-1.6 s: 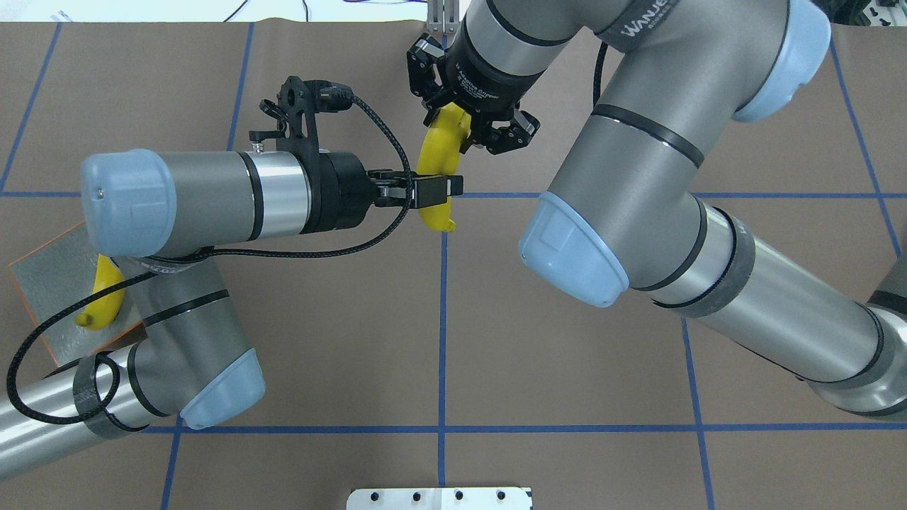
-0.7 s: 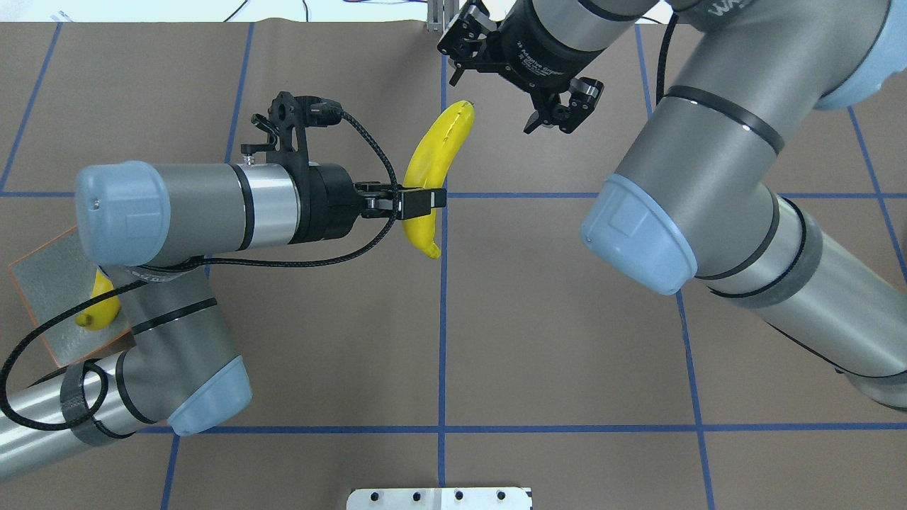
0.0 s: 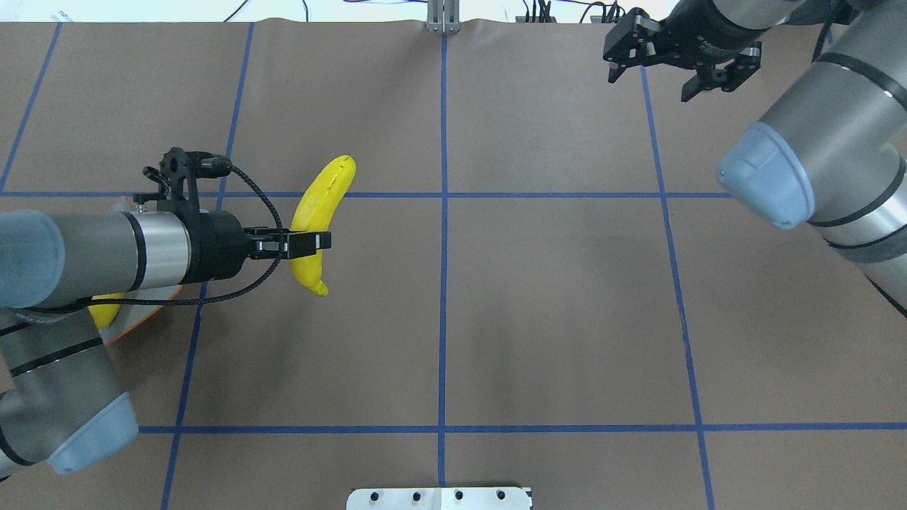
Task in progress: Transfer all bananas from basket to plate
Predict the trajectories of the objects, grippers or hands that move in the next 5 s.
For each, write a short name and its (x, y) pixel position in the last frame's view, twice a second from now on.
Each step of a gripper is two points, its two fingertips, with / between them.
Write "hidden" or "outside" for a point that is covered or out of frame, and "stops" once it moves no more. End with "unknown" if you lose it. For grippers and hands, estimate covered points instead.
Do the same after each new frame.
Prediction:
yellow banana: (315, 224) (216, 228) (117, 233) (41, 232) (15, 233) (26, 244) (38, 256) (35, 266) (50, 275) (71, 280) (84, 278)
robot's left gripper: (309, 237)/(328, 239) (205, 259)/(225, 257) (104, 256)/(123, 250) (23, 242)/(42, 235) outside/(14, 226) (5, 238)/(27, 230) (39, 262)/(60, 256) (31, 275)/(53, 270) (29, 278)/(50, 275) (16, 276)/(53, 271) (9, 270)/(57, 265)
robot's right gripper: (616, 79)/(683, 95) (744, 84)/(810, 81) (803, 90)/(867, 81) stops

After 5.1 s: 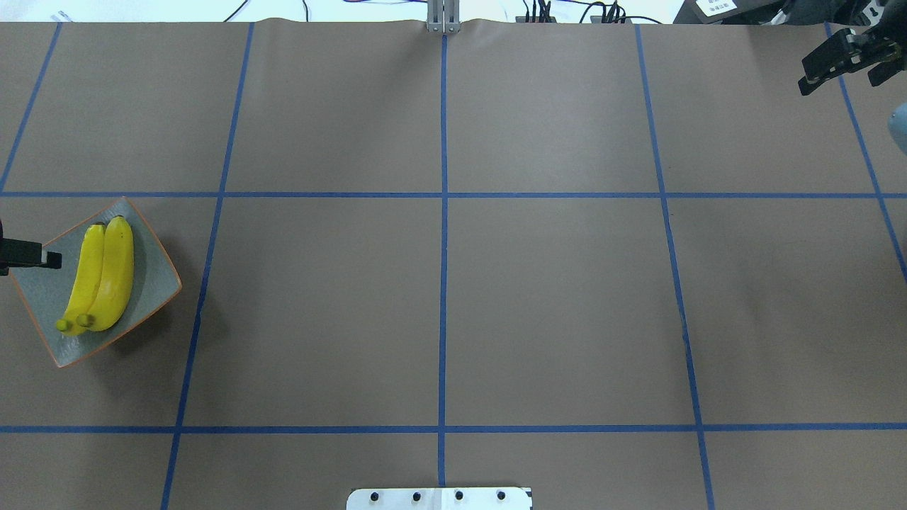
robot's right gripper: (804, 90)/(868, 81) (861, 104)/outside outside outside outside outside outside outside outside outside outside

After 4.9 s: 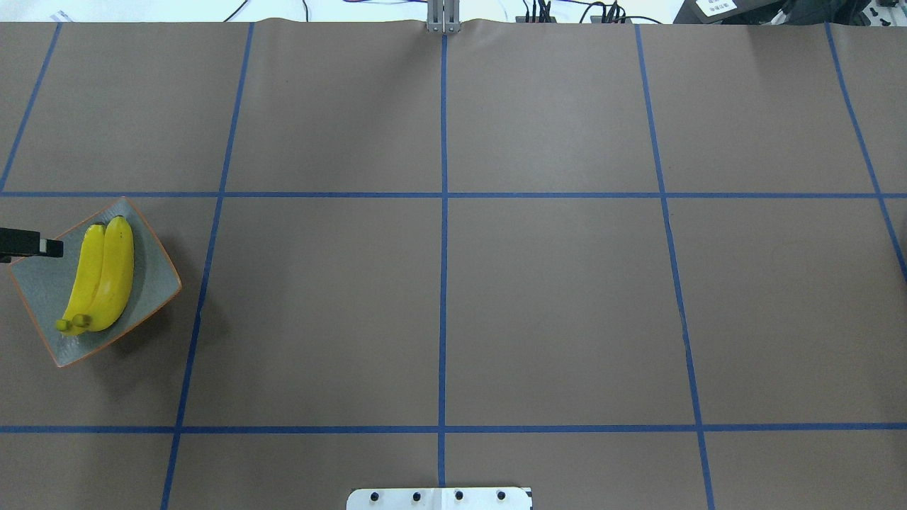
yellow banana: hidden hidden hidden hidden (809, 65) (737, 69) (618, 102) (498, 141) (443, 165) (425, 176) (416, 183)
robot's left gripper: (13, 255)/(61, 251) (14, 255)/(61, 251) (22, 250)/(69, 246) (90, 203)/(131, 203) (195, 176)/(233, 167) (273, 168)/(311, 135) (338, 152)/(374, 104) (362, 149)/(398, 99) (371, 151)/(407, 101) (377, 155)/(414, 106) (388, 152)/(418, 112)
robot's right gripper: outside outside outside outside (862, 85)/(883, 76) (738, 85)/(760, 82) (581, 112)/(607, 114) (489, 167)/(517, 167) (437, 191)/(466, 189) (412, 203)/(443, 201) (404, 205)/(435, 203)

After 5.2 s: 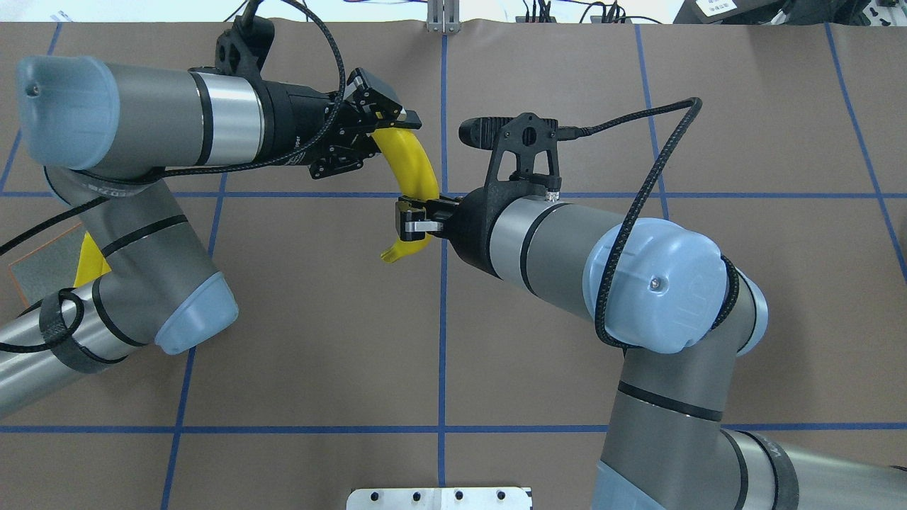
yellow banana: (412, 186) (412, 186) (405, 187) (363, 200) (291, 225) (195, 254) (142, 264) (122, 270) (125, 273) stops
robot's left gripper: (399, 144)/(416, 122) (400, 143)/(417, 123) (397, 144)/(413, 123) (370, 152)/(385, 131) (280, 180)/(294, 162) (180, 218)/(197, 203) (127, 224)/(147, 211) (96, 228)/(120, 216) (101, 242)/(135, 229) (89, 243)/(149, 226) (113, 238)/(174, 224)
robot's right gripper: (403, 205)/(434, 203) (393, 208)/(444, 204) (403, 196)/(470, 191) (507, 131)/(566, 130) (638, 88)/(691, 79) (757, 87)/(806, 70) (789, 86)/(836, 68) (790, 86)/(836, 68) (791, 87)/(837, 69) (792, 88)/(839, 70) (847, 96)/(891, 74)

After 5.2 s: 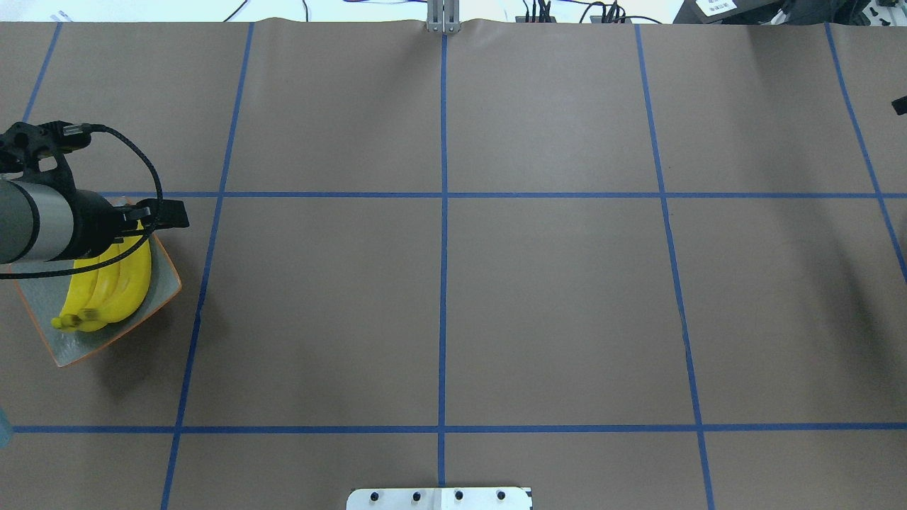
robot's right gripper: (896, 108)/outside outside outside outside outside outside outside outside outside outside outside

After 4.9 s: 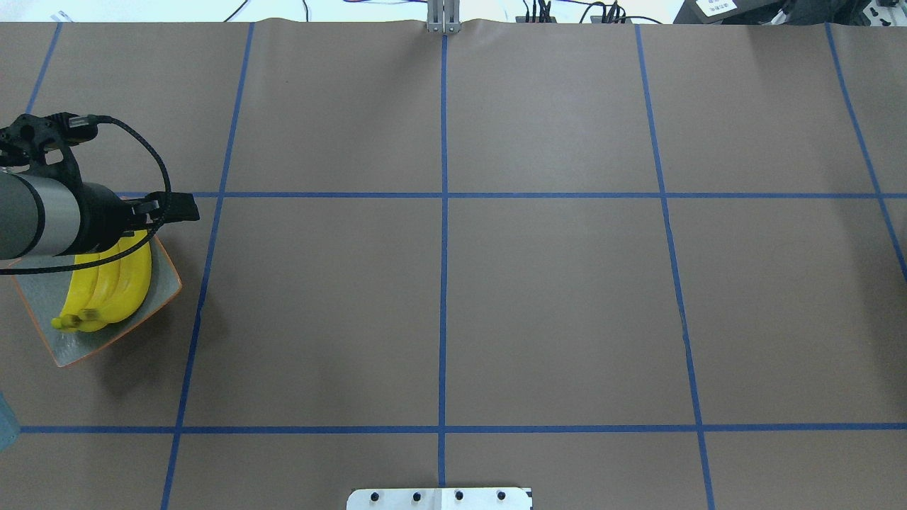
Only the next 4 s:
bright yellow banana: hidden hidden (835, 90) (706, 99) (608, 114) (512, 135) (455, 148) (442, 159) (435, 169)
robot's left gripper: (134, 228)/(194, 213) (137, 229)/(197, 215) (161, 218)/(220, 204) (238, 204)/(296, 191) (342, 203)/(395, 187) (390, 196)/(439, 181) (398, 195)/(447, 180) (401, 194)/(451, 178) (414, 190)/(453, 177)
robot's right gripper: outside outside (796, 77)/(816, 73) (679, 69)/(701, 76) (589, 67)/(611, 84) (503, 87)/(525, 107) (445, 95)/(469, 117) (433, 106)/(457, 128) (424, 115)/(449, 137)

